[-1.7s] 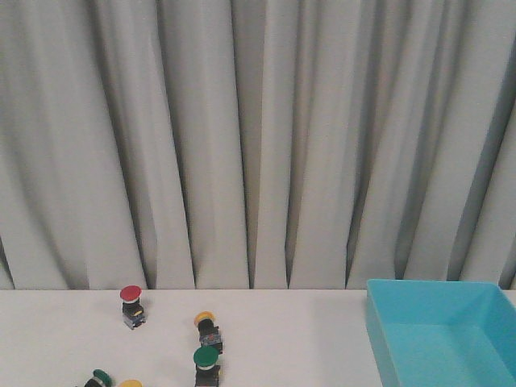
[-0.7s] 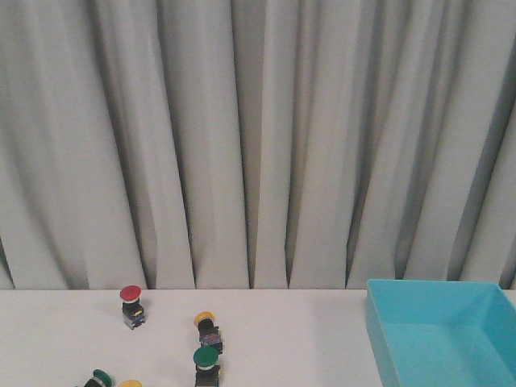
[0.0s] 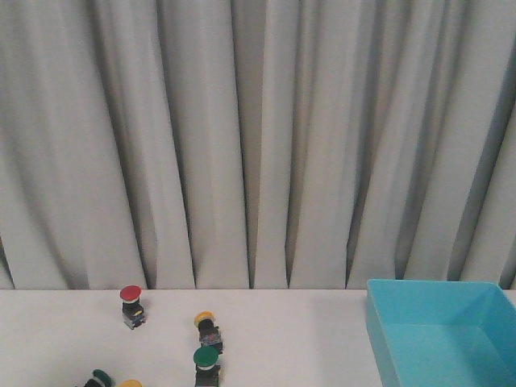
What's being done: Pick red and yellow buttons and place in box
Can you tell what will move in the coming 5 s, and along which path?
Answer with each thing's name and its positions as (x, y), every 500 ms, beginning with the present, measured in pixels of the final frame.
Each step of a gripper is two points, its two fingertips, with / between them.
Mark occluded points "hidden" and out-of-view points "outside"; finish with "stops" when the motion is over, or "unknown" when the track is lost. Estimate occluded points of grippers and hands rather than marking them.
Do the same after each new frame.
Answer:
robot's left gripper: outside outside outside (47, 304)/(87, 317) (142, 341)/(174, 361) outside outside outside outside outside outside
robot's right gripper: outside outside (497, 272)/outside (493, 270)/outside (498, 298)/outside (499, 304)/outside stops

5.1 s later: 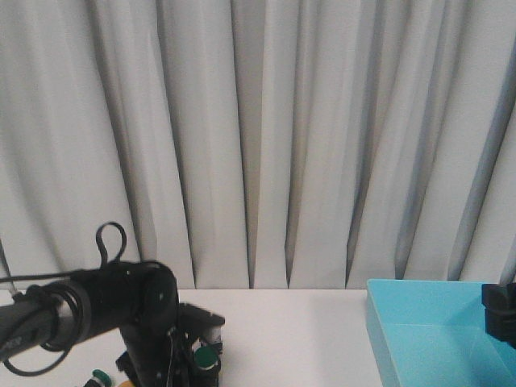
red push button: hidden (285, 288) (308, 284) (330, 283) (337, 283) (339, 281) (340, 280) (342, 276) (343, 273) stops
robot's left gripper: outside (250, 297)/(270, 300) (289, 268)/(308, 266) (312, 273)/(331, 267) (319, 269)/(337, 262) (319, 269)/(337, 262) (319, 269)/(337, 262) (319, 269)/(338, 262) (321, 267)/(339, 259) (322, 262)/(341, 255) (330, 255)/(358, 253)
robot's right gripper: (493, 297)/outside (397, 330)/(429, 289) (351, 342)/(379, 292) (343, 333)/(369, 283) (344, 327)/(370, 280) (328, 320)/(353, 274) (343, 298)/(370, 257) (346, 294)/(373, 254) (350, 286)/(368, 262) stops

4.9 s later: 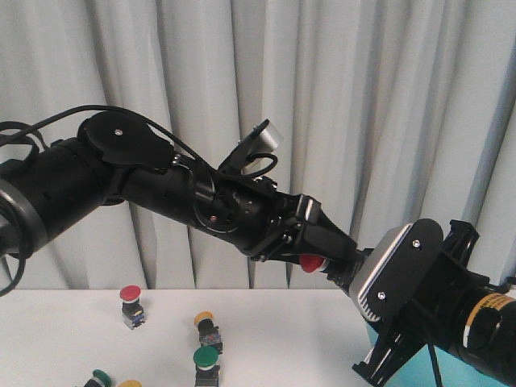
red push button: (344, 272) (354, 268) (377, 265) (457, 266) (479, 289) (460, 328) (444, 362) (439, 370) (435, 377) (431, 384) (431, 384)
robot's left gripper: (328, 258)/(353, 255) (330, 228)/(359, 228) (233, 186)/(241, 189) (167, 152)/(167, 152) (139, 226)/(139, 226) (134, 236)/(134, 236) (134, 236)/(134, 236) (134, 236)/(134, 236) (136, 232)/(136, 232) (127, 227)/(127, 227) (118, 227)/(123, 230)
robot's right gripper: (350, 285)/(368, 261) (355, 298)/(372, 273) (395, 272)/(415, 248) (500, 264)/outside (465, 345)/(490, 345) outside outside outside (449, 312)/(486, 310) (475, 154)/(477, 153) (490, 151)/(490, 151)

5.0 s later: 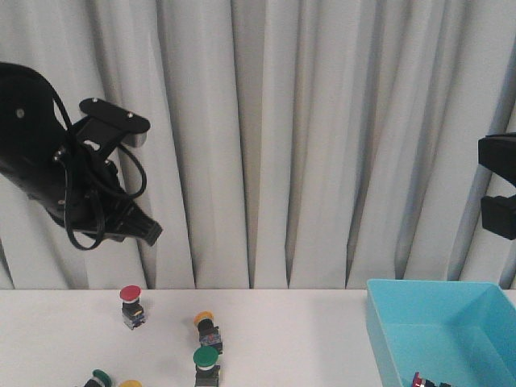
robot's left gripper: (116, 227)/(122, 231) (83, 311)/(120, 335) (104, 359)/(140, 380) (110, 371)/outside (108, 369)/outside (110, 380)/outside (114, 378)/outside outside outside outside outside
robot's right gripper: (490, 151)/(490, 151) (485, 172)/(485, 172) (483, 185)/(483, 185) (484, 188)/(484, 188) (484, 188)/(484, 188) (484, 188)/(484, 188) (483, 191)/(483, 191) (483, 194)/(483, 194) stops

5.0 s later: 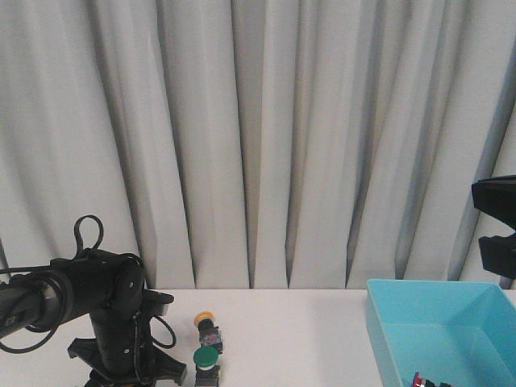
yellow push button: (131, 385) (131, 385) (167, 305) (234, 239) (273, 227) (277, 234) (273, 254) (276, 249) stops
robot's left gripper: outside (128, 385)/outside (146, 291)/(168, 294) (212, 223)/(231, 216) (251, 213)/(266, 201) (253, 219)/(267, 212) (249, 236)/(263, 232) (252, 232)/(266, 227) (257, 228)/(270, 222) (257, 231)/(270, 225) (257, 226)/(271, 222)
robot's right gripper: (483, 195)/(483, 195) (483, 195)/(483, 195) (466, 206)/(493, 190) (377, 257)/(416, 211) (316, 287)/(340, 228) (298, 288)/(321, 226) (292, 281)/(316, 219) (290, 281)/(315, 219) (284, 277)/(300, 241) stops

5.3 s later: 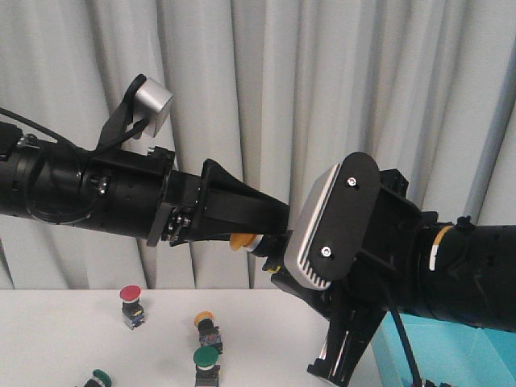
yellow push button: (277, 247) (341, 198) (405, 149) (462, 153) (504, 187) hidden hidden hidden (472, 379) stops
robot's left gripper: (253, 226)/(278, 220) (217, 176)/(244, 184) (89, 131)/(102, 140) (43, 125)/(43, 125) (43, 128)/(43, 128) (42, 144)/(42, 144) (42, 154)/(42, 154) (46, 155)/(46, 155) (46, 157)/(46, 157) (47, 137)/(47, 137) (47, 133)/(47, 133)
robot's right gripper: (284, 276)/(298, 243) (301, 284)/(314, 252) (408, 195)/(434, 174) (460, 137)/(494, 124) (494, 248)/outside (474, 369)/(498, 370) outside outside (440, 263)/(471, 265) outside outside

